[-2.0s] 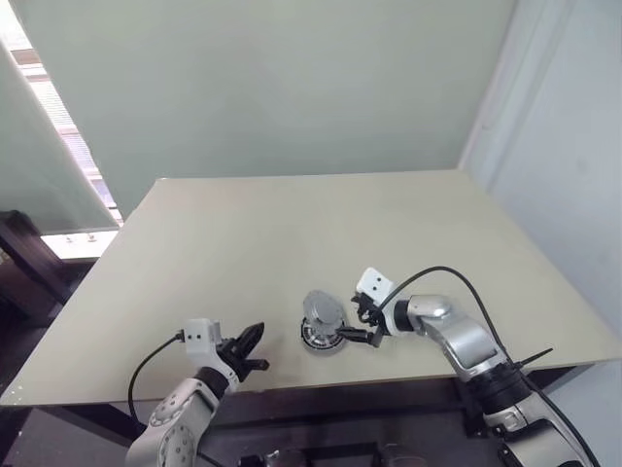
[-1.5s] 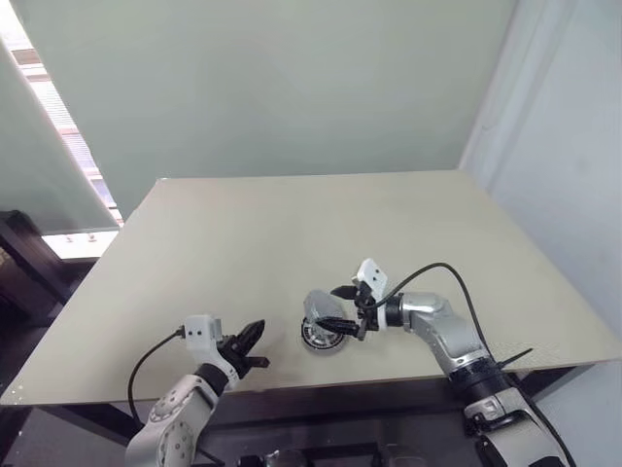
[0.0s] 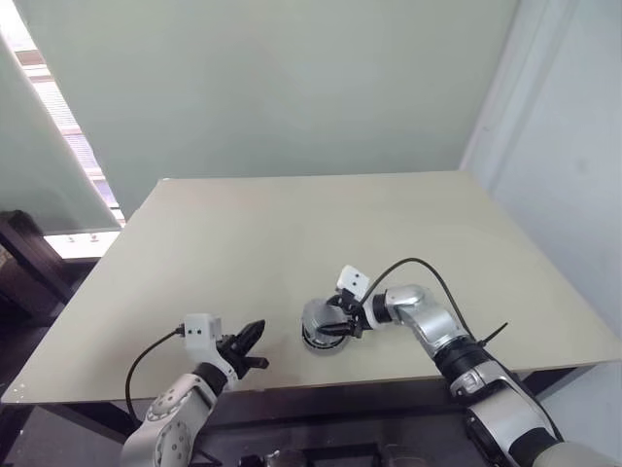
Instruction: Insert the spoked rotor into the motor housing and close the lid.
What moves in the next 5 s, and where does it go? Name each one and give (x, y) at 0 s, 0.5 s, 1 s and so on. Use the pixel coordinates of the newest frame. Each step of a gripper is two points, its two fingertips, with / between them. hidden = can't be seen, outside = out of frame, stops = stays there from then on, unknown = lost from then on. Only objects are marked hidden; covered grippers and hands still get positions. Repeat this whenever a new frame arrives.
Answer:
left gripper: (264, 320)/(269, 363) (270, 319)/(275, 363) (273, 319)/(277, 363) (273, 319)/(278, 363) (274, 319)/(279, 363) (276, 319)/(281, 362) (278, 319)/(282, 363) (280, 320)/(285, 364) (283, 322)/(287, 365) (287, 323)/(290, 366) (291, 323)/(294, 366)

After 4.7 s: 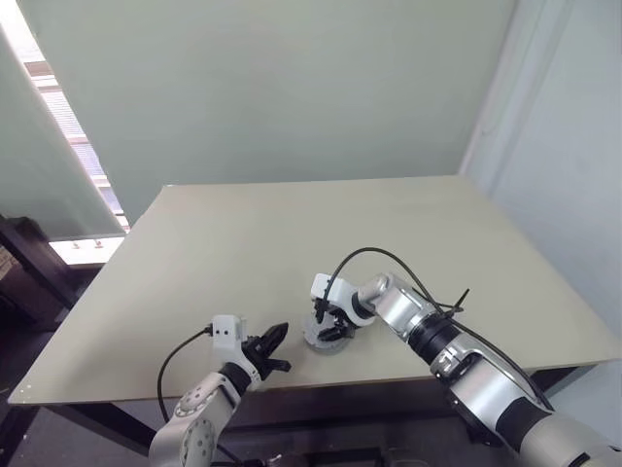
left gripper: (288, 323)/(291, 366) (293, 324)/(296, 366) (299, 325)/(302, 366) (307, 329)/(310, 367) (310, 327)/(312, 366) (312, 326)/(314, 366) (314, 325)/(315, 365) (314, 323)/(315, 364) (311, 324)/(313, 364) (310, 323)/(313, 363) (308, 323)/(308, 357)
right gripper: (317, 338)/(322, 313) (317, 337)/(322, 313) (317, 335)/(322, 312) (319, 336)/(324, 311) (318, 334)/(328, 309) (319, 326)/(333, 306) (328, 301)/(345, 305) (353, 305)/(370, 320) (350, 311)/(364, 328) (342, 321)/(351, 334) (335, 329)/(341, 340)

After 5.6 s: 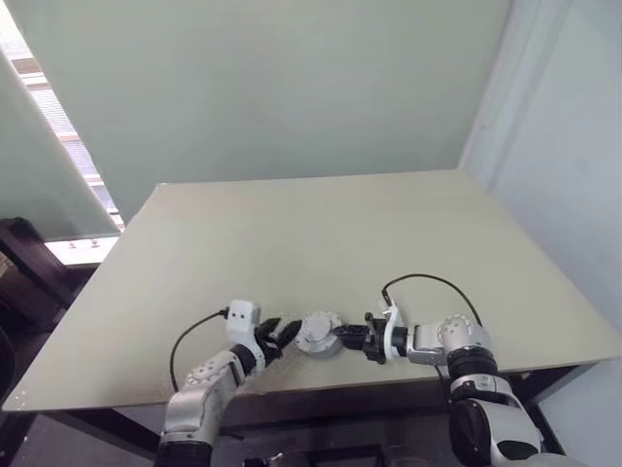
grey motor housing with hinged lid: (319, 335) (317, 332) (315, 329) (312, 322) (313, 318) (315, 315) (316, 306) (317, 295) (312, 298) stops
left gripper: (301, 320)/(281, 318) (280, 317)/(257, 327) (279, 318)/(261, 332) (280, 317)/(268, 333) (279, 312)/(270, 330) (277, 307)/(270, 327) (280, 303)/(276, 325) (288, 297)/(286, 321) (298, 287)/(298, 315) (306, 286)/(305, 313) (306, 287)/(304, 310)
right gripper: (331, 331)/(338, 341) (331, 328)/(337, 339) (328, 325)/(334, 336) (326, 317)/(332, 329) (327, 313)/(333, 326) (328, 311)/(334, 324) (331, 303)/(336, 315) (331, 293)/(336, 306) (325, 296)/(330, 308) (323, 299)/(328, 311) (321, 300)/(327, 312)

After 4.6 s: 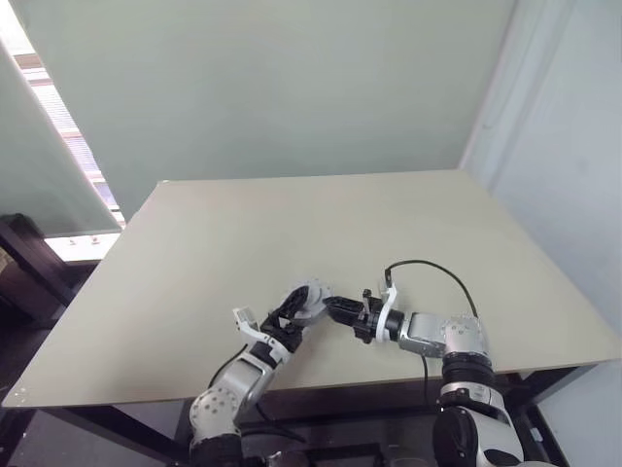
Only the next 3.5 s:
grey motor housing with hinged lid: (307, 302) (309, 300) (300, 298) (263, 290) (236, 287) (226, 291) (219, 299) (211, 303)
left gripper: (308, 286)/(306, 313) (306, 287)/(304, 309) (296, 285)/(295, 305) (261, 278)/(260, 297) (238, 277)/(237, 294) (232, 281)/(231, 299) (232, 287)/(217, 300) (210, 295)/(190, 310)
right gripper: (323, 300)/(328, 311) (321, 300)/(327, 313) (325, 291)/(333, 303) (327, 302)/(345, 295) (327, 317)/(350, 294) (328, 323)/(350, 296) (329, 327)/(351, 299) (329, 330)/(350, 301)

